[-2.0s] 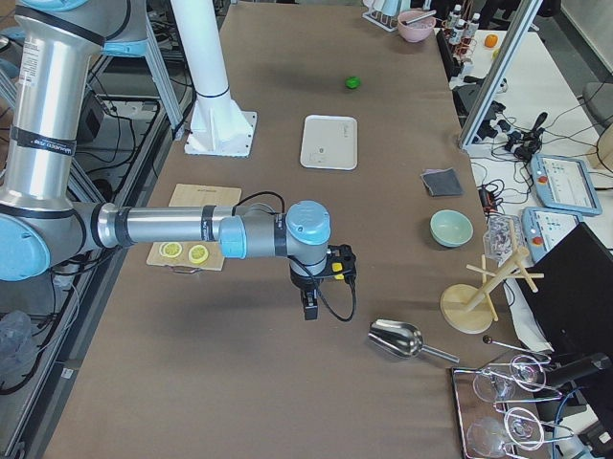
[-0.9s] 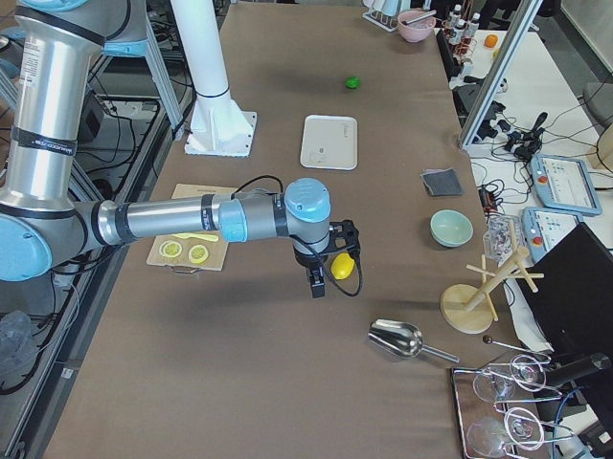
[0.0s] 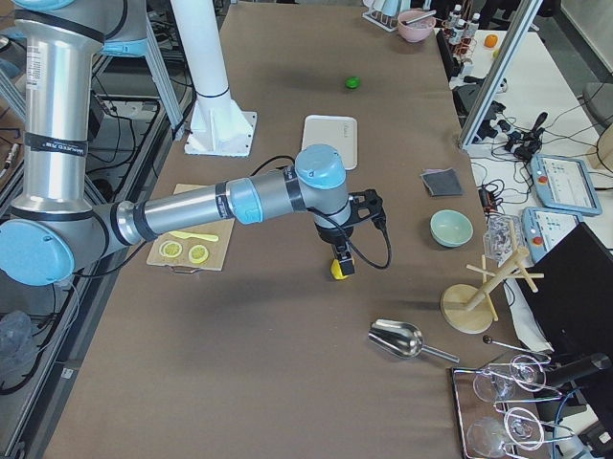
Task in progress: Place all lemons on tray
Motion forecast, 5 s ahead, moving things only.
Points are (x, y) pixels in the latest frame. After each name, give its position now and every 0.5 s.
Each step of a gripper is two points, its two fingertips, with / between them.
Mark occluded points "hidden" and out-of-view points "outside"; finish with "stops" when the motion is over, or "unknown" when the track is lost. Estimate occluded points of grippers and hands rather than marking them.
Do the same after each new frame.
green lemon: (352, 82) (352, 82) (352, 82) (352, 82) (353, 82) (353, 84) (355, 85) (349, 99) (343, 115) (342, 120) (342, 120)
robot's left gripper: outside outside (361, 25)/(352, 30) (355, 57)/(351, 63) (354, 73)/(352, 80) (350, 81)/(348, 89) (353, 85)/(351, 90) (352, 99)/(352, 103) (342, 116)/(341, 119) (347, 100)/(345, 106) (355, 71)/(346, 79)
robot's right gripper: (338, 241)/(348, 271) (344, 241)/(354, 270) (351, 226)/(358, 252) (352, 221)/(358, 247) (352, 222)/(358, 248) (352, 223)/(358, 248) (352, 223)/(358, 248) (352, 222)/(358, 248) (352, 223)/(358, 249) (353, 224)/(361, 249) (353, 236)/(370, 257)

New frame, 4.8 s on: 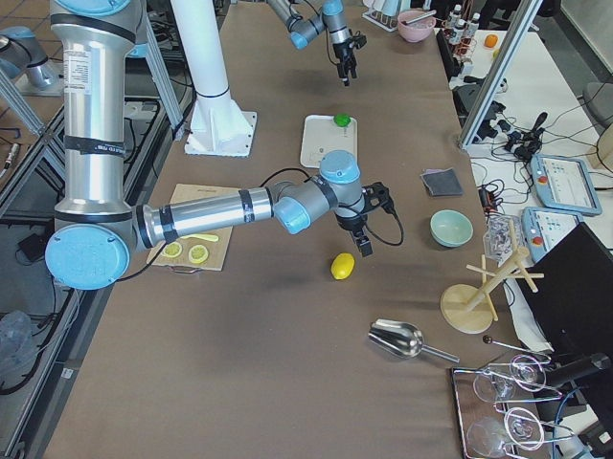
yellow lemon: (342, 266) (342, 266) (342, 266) (342, 266) (344, 268) (349, 228) (350, 190) (344, 160) (343, 152) (345, 155) (347, 158)
robot's left gripper: (353, 80)/(346, 87) (355, 63)/(345, 70) (354, 62)/(345, 69) (354, 62)/(345, 69) (355, 62)/(345, 69) (355, 62)/(346, 70) (355, 63)/(346, 70) (355, 63)/(346, 70) (355, 63)/(346, 70) (356, 60)/(347, 67) (362, 28)/(352, 34)
robot's right gripper: (353, 231)/(365, 254) (346, 246)/(369, 262) (330, 253)/(353, 265) (330, 258)/(354, 269) (336, 267)/(353, 276) (347, 238)/(359, 249) (341, 171)/(346, 185) (339, 144)/(341, 158) (342, 140)/(345, 158) (352, 169)/(360, 188) (353, 223)/(368, 246)

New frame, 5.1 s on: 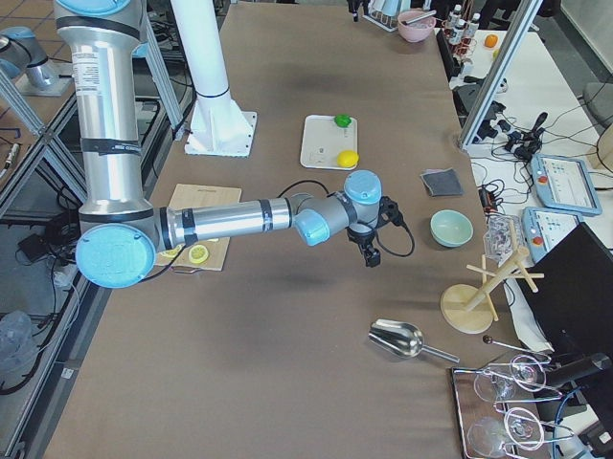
robot's left gripper: (363, 18)/(354, 24) outside outside outside outside outside stops
robot's right gripper: (353, 240)/(368, 263) (347, 284)/(360, 315) (324, 295)/(331, 328) (309, 305)/(314, 340) (306, 304)/(310, 339) (307, 303)/(312, 338) (308, 302)/(312, 337) stops

